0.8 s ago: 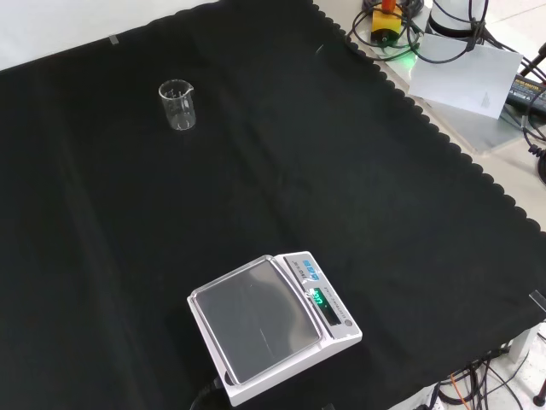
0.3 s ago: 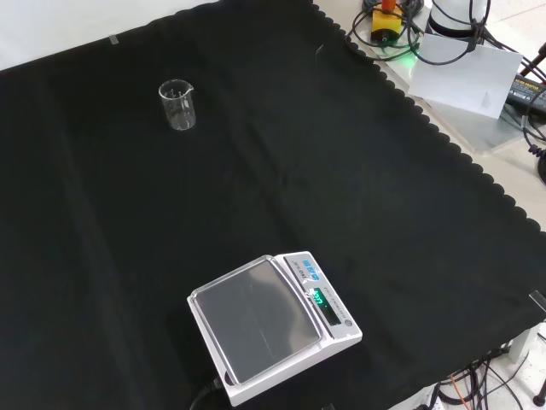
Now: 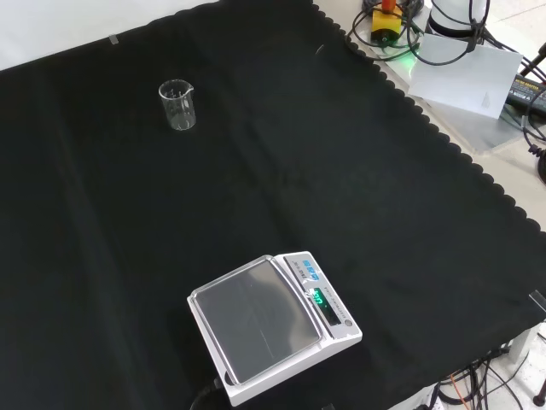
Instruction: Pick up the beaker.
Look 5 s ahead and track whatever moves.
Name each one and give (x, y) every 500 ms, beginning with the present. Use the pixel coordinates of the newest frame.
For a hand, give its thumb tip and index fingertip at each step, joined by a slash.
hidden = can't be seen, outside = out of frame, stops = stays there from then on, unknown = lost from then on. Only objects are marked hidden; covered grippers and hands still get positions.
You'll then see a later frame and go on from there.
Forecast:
white five-fingered robot hand: outside outside (254, 22)/(196, 0) (245, 39)/(186, 15) (229, 66)/(168, 41) (214, 93)/(150, 66) (200, 105)/(137, 78) (193, 110)/(131, 83) (192, 117)/(134, 93) (191, 120)/(142, 99) (189, 122)/(149, 105)

